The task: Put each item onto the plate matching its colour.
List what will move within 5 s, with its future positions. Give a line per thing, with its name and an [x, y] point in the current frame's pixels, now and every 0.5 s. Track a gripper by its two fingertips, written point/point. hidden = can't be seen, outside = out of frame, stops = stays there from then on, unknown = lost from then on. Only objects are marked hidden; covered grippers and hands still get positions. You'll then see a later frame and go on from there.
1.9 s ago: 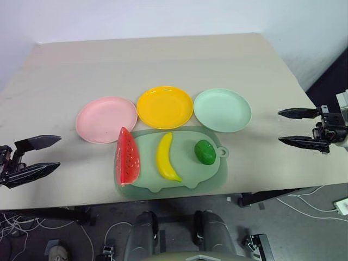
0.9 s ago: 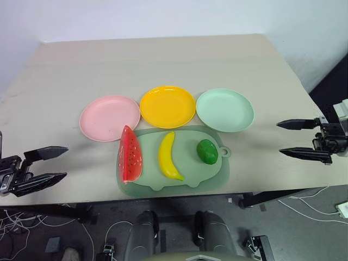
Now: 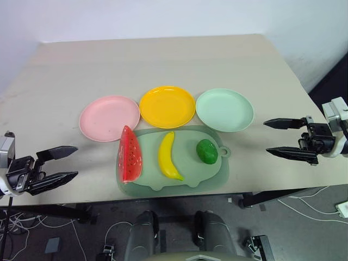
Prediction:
green lime: [207, 152] [213, 153] [214, 154] [213, 153] [212, 153] [211, 152] [223, 117] [230, 113] [224, 114] [219, 116] [216, 117]
yellow banana: [167, 157] [173, 157] [175, 158] [173, 158] [172, 158] stops
red watermelon slice: [129, 156] [136, 153] [137, 154] [135, 154] [134, 154] stops
left gripper: [78, 148]/[78, 172] [85, 142]/[85, 165] [100, 142]/[100, 164] [107, 136]/[106, 162] [105, 139]/[104, 164] [105, 139]/[104, 164] [107, 137]/[106, 161] [108, 134]/[108, 159] stops
right gripper: [263, 123]/[266, 150] [262, 123]/[259, 148] [262, 122]/[254, 144] [225, 126]/[209, 140] [215, 141]/[200, 153] [212, 145]/[200, 157] [223, 111]/[212, 121] [227, 105]/[220, 116] [210, 118]/[199, 130] [193, 131]/[179, 143] [178, 141]/[161, 153]

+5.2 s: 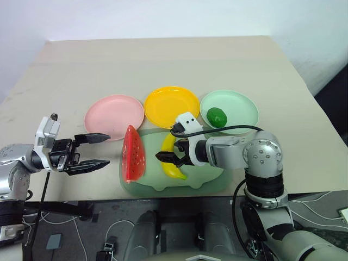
yellow banana: [170, 157] [171, 157] [175, 153] [167, 126] [169, 106] [167, 106] stops
left gripper: [111, 137]/[110, 162] [113, 132]/[111, 157] [114, 130]/[113, 156] [115, 127]/[114, 153] [116, 126]/[115, 152] [118, 115]/[123, 137] [123, 97]/[139, 108] [125, 98]/[143, 91] [125, 98]/[139, 89] [128, 98]/[132, 107] [131, 97]/[125, 124]
right gripper: [173, 144]/[156, 155] [170, 149]/[159, 158] [177, 151]/[171, 161] [172, 124]/[164, 136] [182, 98]/[169, 107] [205, 82]/[192, 95] [235, 88]/[227, 102] [233, 91]/[229, 108] [228, 93]/[224, 109] [229, 92]/[224, 107] [231, 90]/[224, 105]

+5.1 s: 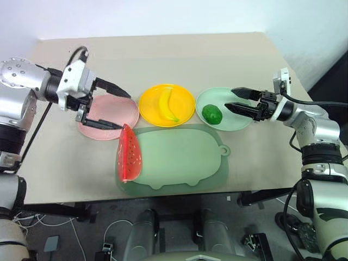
yellow banana: [166, 105] [167, 105] [167, 105] [168, 104] [171, 104] stops
red watermelon slice: [129, 154] [130, 154] [131, 152] [132, 151] [134, 150] [136, 148] [133, 149] [130, 149] [129, 149] [129, 146] [133, 105]
left gripper: [131, 97]/[124, 128] [136, 114]/[122, 141] [140, 128]/[121, 151] [143, 137]/[120, 156] [144, 141]/[120, 157] [144, 144]/[119, 157] [143, 146]/[119, 159] [142, 148]/[118, 160] [140, 150]/[121, 160] [142, 145]/[127, 159] [141, 103]/[140, 122]
right gripper: [231, 90]/[224, 105] [227, 99]/[223, 116] [223, 110]/[222, 131] [218, 122]/[220, 145] [216, 125]/[218, 149] [214, 126]/[216, 150] [214, 125]/[214, 147] [214, 123]/[213, 145] [213, 122]/[212, 144] [213, 120]/[212, 143] [214, 115]/[213, 137]

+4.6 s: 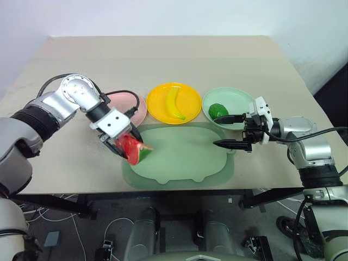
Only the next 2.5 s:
red watermelon slice: [129, 145] [134, 95] [116, 99] [108, 100] stops
left gripper: [143, 143]/[128, 158] [140, 92]/[144, 113] [124, 97]/[126, 111] [114, 96]/[119, 110] [104, 82]/[117, 98] [94, 67]/[109, 85]
right gripper: [213, 120]/[213, 142] [214, 113]/[213, 135] [214, 112]/[214, 134] [214, 111]/[213, 133] [215, 110]/[213, 132] [215, 109]/[213, 130]

